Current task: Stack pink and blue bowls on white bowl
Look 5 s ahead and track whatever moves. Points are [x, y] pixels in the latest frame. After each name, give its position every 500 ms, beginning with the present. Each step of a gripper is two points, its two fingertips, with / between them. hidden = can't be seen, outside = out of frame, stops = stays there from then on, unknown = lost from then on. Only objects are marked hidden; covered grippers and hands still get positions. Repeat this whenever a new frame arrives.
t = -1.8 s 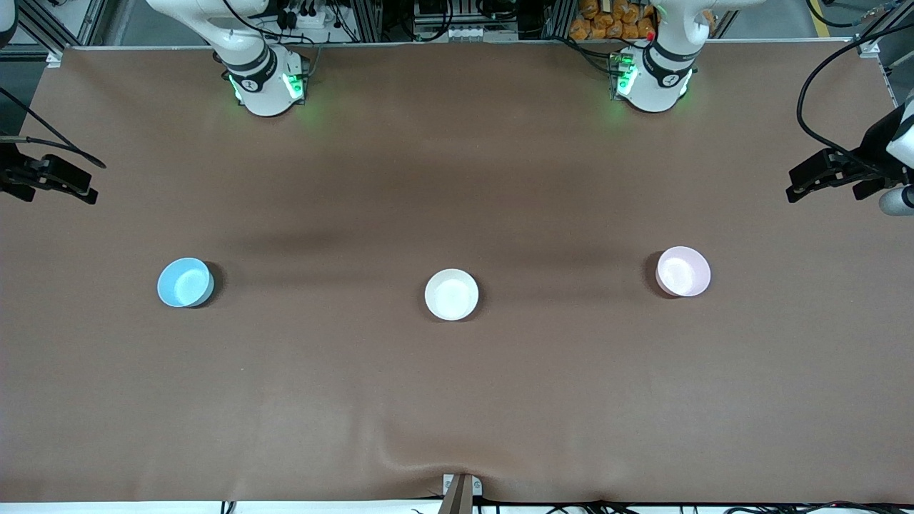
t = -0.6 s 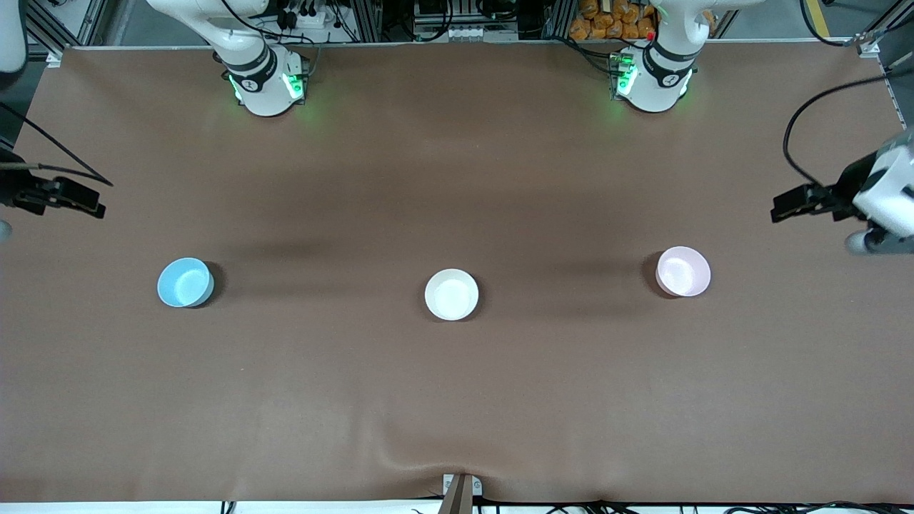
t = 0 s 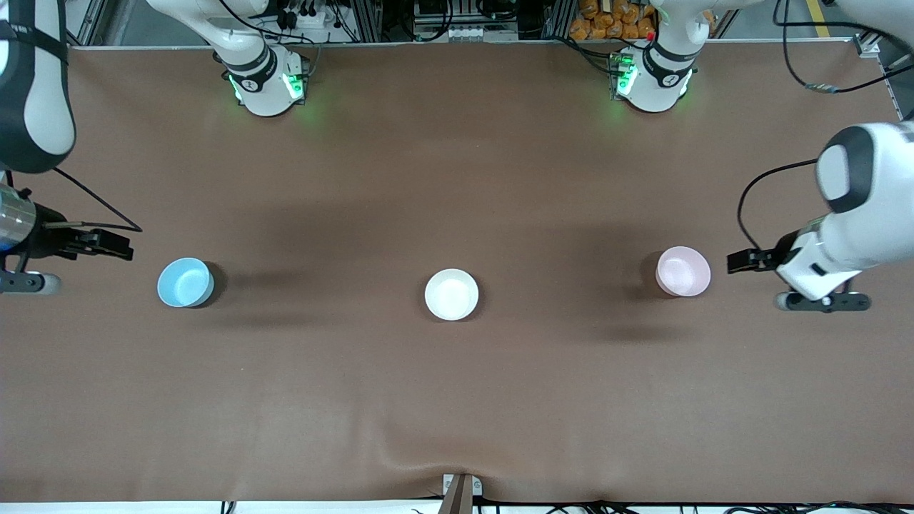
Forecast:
pink bowl: [683, 271] [683, 271] [683, 271] [681, 272] [670, 276] [648, 280] [580, 288] [518, 294] [478, 292] [452, 292] [449, 292]
robot's left gripper: [730, 270]/[776, 270] [703, 276]/[744, 278] [690, 277]/[722, 280] [703, 275]/[723, 279] [699, 275]/[709, 277] [681, 285]/[682, 285] [619, 293]/[620, 293] [538, 286]/[538, 286] [490, 281]/[491, 281] [475, 286]/[476, 285] [472, 286]/[473, 286]
robot's right gripper: [79, 255]/[129, 255] [101, 269]/[148, 268] [109, 277]/[155, 276] [108, 293]/[151, 291] [108, 298]/[150, 294] [108, 300]/[151, 295] [117, 287]/[161, 282] [129, 273]/[172, 269] [130, 273]/[173, 270] [124, 283]/[164, 281] [135, 284]/[172, 283]

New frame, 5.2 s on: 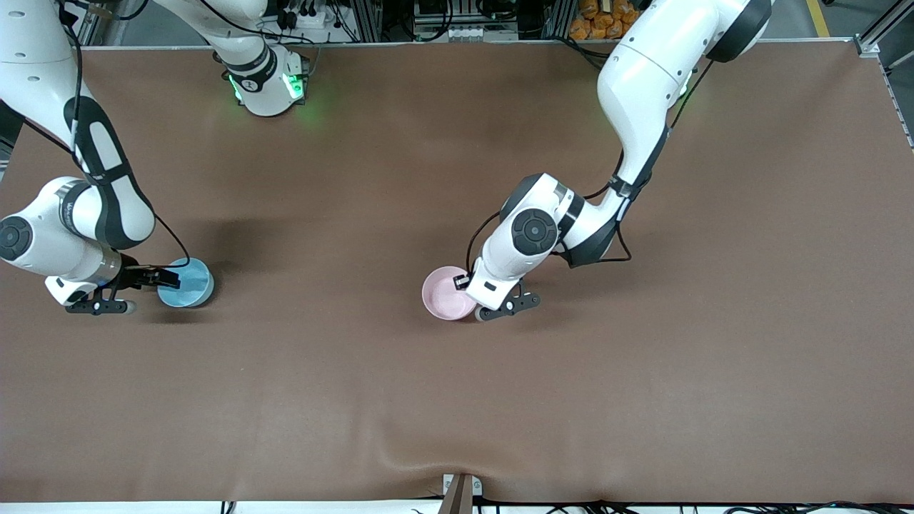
blue bowl: [186, 283] [186, 283] [184, 290] [184, 291] [239, 290] [301, 288] [372, 285] [431, 284] [446, 291] stops
robot's left gripper: [472, 287]/[473, 286] [471, 291]/[472, 290] [463, 294]/[480, 289] [467, 306]/[506, 295] [515, 313]/[557, 302] [597, 318]/[644, 311] [691, 284]/[744, 283] [741, 173]/[804, 171] [778, 157]/[844, 157] [806, 151]/[872, 151] [800, 158]/[865, 160]
robot's right gripper: [140, 285]/[175, 284] [153, 287]/[170, 287] [160, 290]/[162, 290] [159, 293]/[160, 292] [204, 291]/[206, 291] [267, 289]/[268, 289] [350, 276]/[351, 276] [412, 280]/[414, 281] [422, 289]/[424, 290] [423, 289]/[425, 289] [417, 288]/[432, 290]

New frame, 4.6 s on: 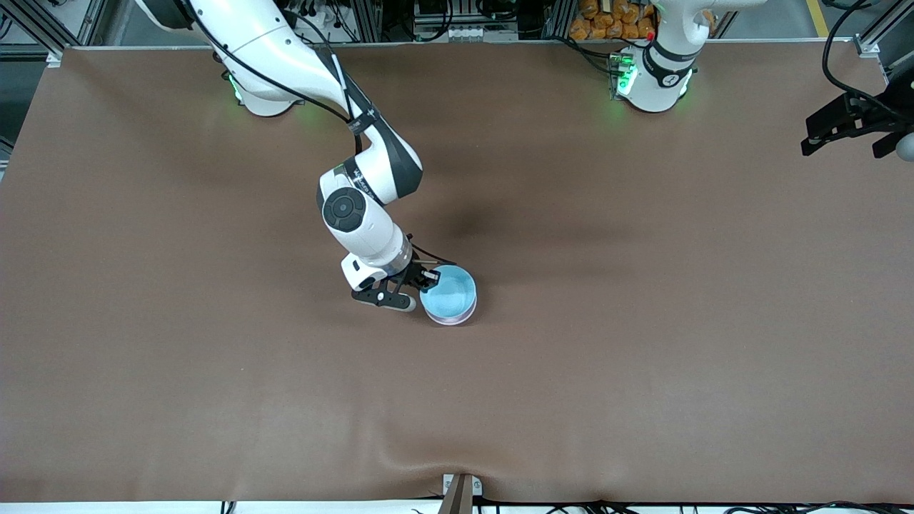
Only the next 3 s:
robot's left gripper: [805, 151]/[871, 152] [800, 161]/[864, 163] [799, 168]/[863, 170] stops
robot's right gripper: [424, 288]/[425, 288] [410, 290]/[431, 293] [305, 297]/[343, 304] [169, 263]/[213, 267] [65, 209]/[117, 210] [27, 182]/[84, 184] [19, 176]/[77, 180]

